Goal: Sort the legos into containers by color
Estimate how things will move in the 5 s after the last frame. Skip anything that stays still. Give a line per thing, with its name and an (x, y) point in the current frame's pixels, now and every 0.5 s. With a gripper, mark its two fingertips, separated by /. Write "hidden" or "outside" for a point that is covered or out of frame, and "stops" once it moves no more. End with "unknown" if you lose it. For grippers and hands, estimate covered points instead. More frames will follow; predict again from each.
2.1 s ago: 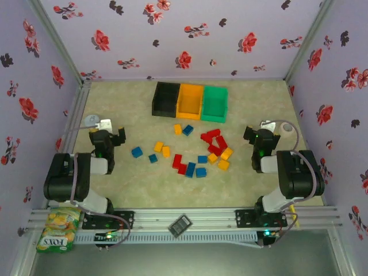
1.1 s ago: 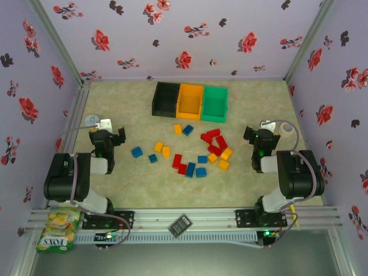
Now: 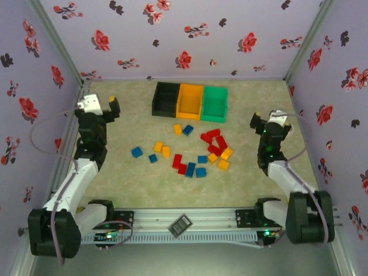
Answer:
yellow lego brick: (227, 154) (227, 154) (227, 154) (227, 153) (228, 152) (229, 151) (224, 137) (218, 119) (212, 102) stops
robot's left gripper: (87, 102)/(111, 97) (106, 89)/(131, 87) (122, 107)/(145, 105) (127, 111)/(149, 110) (129, 112)/(151, 111) (129, 111)/(151, 110) (130, 113)/(153, 112) (129, 119)/(151, 116) (128, 129)/(150, 125) (124, 151)/(144, 144) (128, 156)/(144, 149)
robot's right gripper: (260, 114)/(281, 121) (262, 106)/(284, 114) (233, 135)/(251, 140) (225, 149)/(237, 155) (225, 150)/(233, 154) (227, 150)/(233, 152) (225, 119)/(230, 121) (217, 93)/(223, 94) (213, 95)/(225, 98) (206, 120)/(220, 120) (207, 128)/(218, 128)

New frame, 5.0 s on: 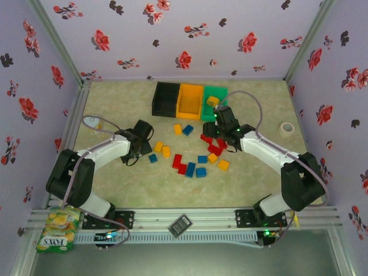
robot's left gripper: (128, 156)/(144, 149) (132, 155)/(142, 150) (137, 142)/(145, 140) (156, 94)/(164, 94) (156, 94)/(170, 95) (153, 99)/(170, 100) (148, 111)/(166, 111) stops
robot's right gripper: (207, 128)/(218, 128) (207, 129)/(217, 129) (210, 130)/(220, 130) (219, 138)/(229, 138) (221, 141)/(234, 141) (222, 142)/(233, 142) (219, 143)/(229, 143) (218, 143)/(227, 143) (219, 143)/(225, 142) (220, 129)/(226, 129) (205, 100)/(211, 101)

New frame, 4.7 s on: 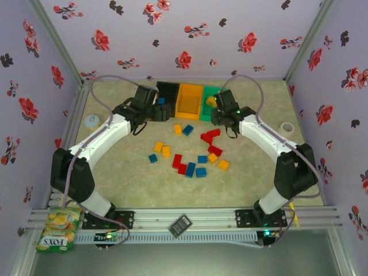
small blue lego brick: (153, 158) (153, 158) (153, 158) (153, 158) hidden hidden hidden hidden hidden (171, 95) (171, 97)
robot's left gripper: (147, 111)/(166, 111) (146, 109)/(164, 109) (142, 119)/(161, 118) (141, 148)/(158, 142) (146, 157)/(161, 152) (147, 161)/(160, 157) (150, 160)/(157, 158) (153, 126)/(160, 124) (158, 93)/(164, 92) (161, 87)/(170, 87) (155, 93)/(169, 94)
robot's right gripper: (216, 117)/(222, 117) (198, 95)/(203, 95) (188, 90)/(199, 90) (193, 103)/(204, 102) (201, 108)/(213, 107) (203, 108)/(215, 107) (203, 108)/(215, 106) (205, 113)/(216, 113) (206, 124)/(217, 123) (207, 135)/(218, 134) (208, 138)/(219, 138)

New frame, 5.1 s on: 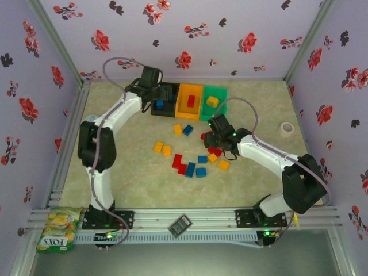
small yellow lego brick: (212, 158) hidden hidden hidden hidden hidden hidden (216, 109) stops
robot's left gripper: (153, 91)/(168, 92) (155, 110)/(170, 111) (153, 110)/(169, 111) (153, 112)/(168, 112) (151, 112)/(167, 113) (149, 112)/(164, 112) (147, 115)/(163, 116) (150, 120)/(165, 122) (164, 126)/(178, 128) (169, 151)/(182, 154) (170, 159)/(182, 160)
robot's right gripper: (208, 140)/(219, 139) (207, 157)/(218, 154) (209, 160)/(219, 157) (210, 160)/(218, 157) (209, 153)/(215, 151) (215, 125)/(221, 123) (217, 108)/(223, 107) (214, 96)/(222, 96) (215, 101)/(225, 100) (221, 113)/(232, 114) (220, 119)/(231, 119)

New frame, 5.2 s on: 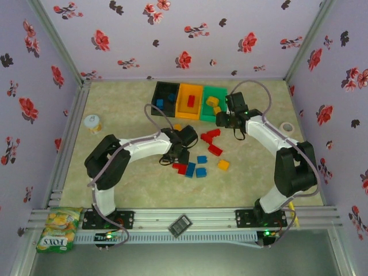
long red lego brick: (177, 161) (178, 161) (185, 140) (189, 105) (185, 101) stops
robot's left gripper: (171, 159)/(183, 161) (175, 159)/(183, 160) (183, 136)/(190, 136) (187, 100)/(193, 100) (177, 94)/(191, 95) (166, 96)/(181, 96) (160, 102)/(176, 102) (159, 102)/(175, 102) (158, 103)/(174, 103) (157, 103)/(173, 103) (155, 104)/(171, 104)
robot's right gripper: (220, 120)/(231, 121) (220, 121)/(231, 122) (221, 124)/(232, 125) (217, 130)/(228, 130) (213, 134)/(224, 134) (211, 146)/(222, 144) (211, 154)/(223, 151) (212, 151)/(223, 148) (210, 147)/(221, 143) (209, 146)/(215, 144) (209, 136)/(214, 135)

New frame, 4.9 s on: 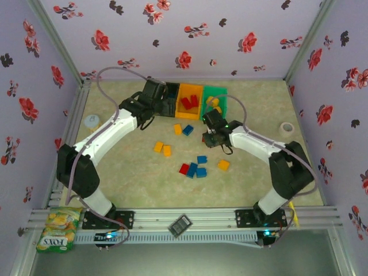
robot's left gripper: (155, 104)/(171, 104) (154, 107)/(170, 107) (152, 107)/(168, 107) (155, 109)/(170, 109) (161, 115)/(176, 116) (175, 123)/(188, 126) (184, 126)/(195, 132) (188, 126)/(195, 130) (187, 128)/(192, 130) (183, 112)/(188, 114) (165, 89)/(170, 89)
robot's right gripper: (209, 140)/(214, 139) (203, 116)/(209, 115) (196, 100)/(201, 100) (188, 92)/(198, 92) (201, 100)/(212, 100) (211, 108)/(223, 108) (217, 112)/(229, 112) (223, 115)/(236, 115) (223, 115)/(236, 115) (224, 116)/(237, 116) (224, 122)/(237, 122)

